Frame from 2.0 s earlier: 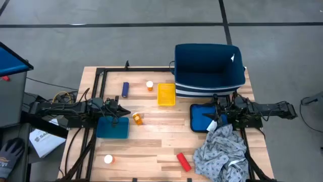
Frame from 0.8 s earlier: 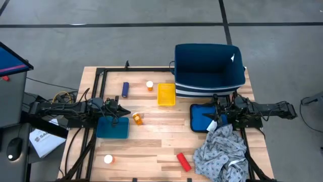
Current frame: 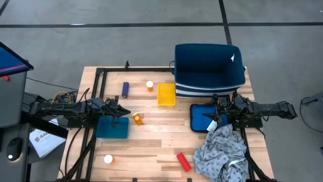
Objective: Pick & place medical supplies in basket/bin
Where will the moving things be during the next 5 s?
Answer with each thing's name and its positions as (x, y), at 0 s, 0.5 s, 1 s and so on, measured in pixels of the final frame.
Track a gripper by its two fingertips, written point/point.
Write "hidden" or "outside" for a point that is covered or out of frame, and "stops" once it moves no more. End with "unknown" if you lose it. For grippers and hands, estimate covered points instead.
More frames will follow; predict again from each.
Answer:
robot's left gripper: (131, 113)/(131, 113) (131, 112)/(131, 112) (131, 112)/(131, 112) (131, 112)/(131, 112) (131, 112)/(131, 112) (131, 113)/(131, 113) (131, 111)/(131, 111) (131, 112)/(131, 112) (132, 112)/(132, 113) (133, 106)/(133, 107) (133, 104)/(133, 104)

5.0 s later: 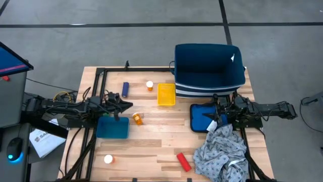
robot's left gripper: (133, 104)/(133, 104) (133, 101)/(133, 101) (132, 100)/(132, 100) (132, 100)/(133, 101) (132, 100)/(133, 101) (132, 100)/(132, 101) (132, 99)/(132, 100) (132, 99)/(132, 100) (127, 96)/(127, 96) (126, 90)/(125, 91) (124, 84)/(124, 86)
robot's right gripper: (202, 113)/(201, 106) (202, 113)/(201, 105) (201, 110)/(201, 103) (201, 108)/(201, 101) (201, 109)/(201, 101) (201, 110)/(201, 103) (201, 107)/(201, 100) (202, 103)/(202, 97) (204, 94)/(205, 91) (207, 91)/(206, 89) (208, 90)/(206, 89)

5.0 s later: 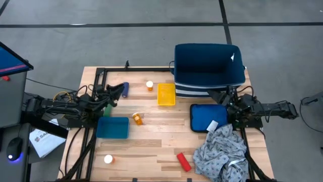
blue bandage roll: (125, 89) (125, 89) (125, 89) (125, 89) (125, 89) hidden hidden hidden hidden (130, 88) (128, 108)
robot's left gripper: (124, 84)/(124, 86) (121, 81)/(127, 84) (122, 91)/(129, 94) (120, 90)/(127, 92) (118, 88)/(125, 91) (120, 89)/(127, 91) (121, 92)/(128, 94) (122, 93)/(128, 94) (123, 93)/(126, 93) (127, 92)/(130, 93) (122, 111)/(123, 114)
robot's right gripper: (208, 90)/(206, 89) (211, 86)/(210, 84) (213, 87)/(211, 85) (217, 99)/(211, 98) (248, 78)/(239, 72) (247, 70)/(241, 62) (246, 69)/(241, 60) (246, 69)/(240, 61) (245, 70)/(240, 61) (247, 69)/(241, 60) (248, 67)/(243, 58)

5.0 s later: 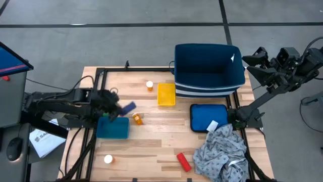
blue bandage roll: (128, 108) (116, 122) (112, 130) (111, 133) stops
green bandage roll: (107, 109) (107, 109) (107, 109) (107, 109) (107, 109) (107, 109) (110, 108) (113, 107) (116, 109) (117, 116) (118, 123)
robot's left gripper: (122, 111)/(123, 114) (109, 122)/(109, 125) (109, 121)/(110, 127) (124, 111)/(127, 117) (114, 93)/(121, 97) (106, 102)/(114, 104) (105, 107)/(113, 108) (106, 108)/(112, 109) (128, 91)/(132, 91) (122, 115)/(124, 118) (113, 123)/(114, 128)
robot's right gripper: (248, 67)/(243, 58) (247, 68)/(242, 59) (246, 69)/(241, 60) (246, 69)/(241, 59) (249, 66)/(243, 57) (251, 68)/(246, 58) stops

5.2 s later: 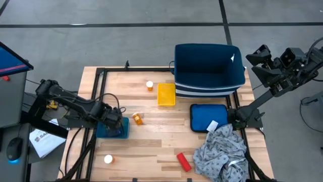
red bandage roll: (184, 162) (184, 162) (184, 162) (184, 162) (184, 162) (184, 162) (182, 162) (171, 155) (164, 149) (162, 147) (162, 147)
robot's left gripper: (111, 120)/(113, 127) (120, 119)/(121, 128) (130, 108)/(132, 116) (134, 89)/(136, 98) (133, 84)/(135, 93) (133, 99)/(132, 110) (134, 111)/(131, 122) (138, 117)/(135, 128) (154, 138)/(150, 149) (159, 139)/(156, 149) (159, 141)/(156, 150)
robot's right gripper: (253, 68)/(247, 57) (250, 68)/(244, 58) (220, 97)/(219, 91) (198, 130)/(203, 127) (184, 161)/(189, 157) (183, 168)/(188, 163) (179, 169)/(184, 165) (169, 163)/(172, 160) (162, 154)/(165, 150) (160, 153)/(163, 149) (159, 152)/(162, 148)

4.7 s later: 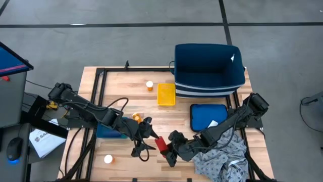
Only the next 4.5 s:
red bandage roll: (162, 147) (162, 147) (154, 142) (126, 128) hidden hidden hidden hidden hidden hidden
robot's left gripper: (159, 139)/(156, 149) (159, 143)/(157, 152) (154, 144)/(154, 144) (121, 123)/(121, 124) (102, 123)/(102, 123) (102, 120)/(103, 123) (100, 118)/(103, 124) (102, 120)/(105, 125) (102, 120)/(105, 126) (106, 121)/(109, 127)
robot's right gripper: (160, 152)/(162, 148) (159, 152)/(161, 148) (158, 154)/(160, 150) (171, 163)/(175, 157) (172, 161)/(177, 156) (172, 160)/(176, 155) stops

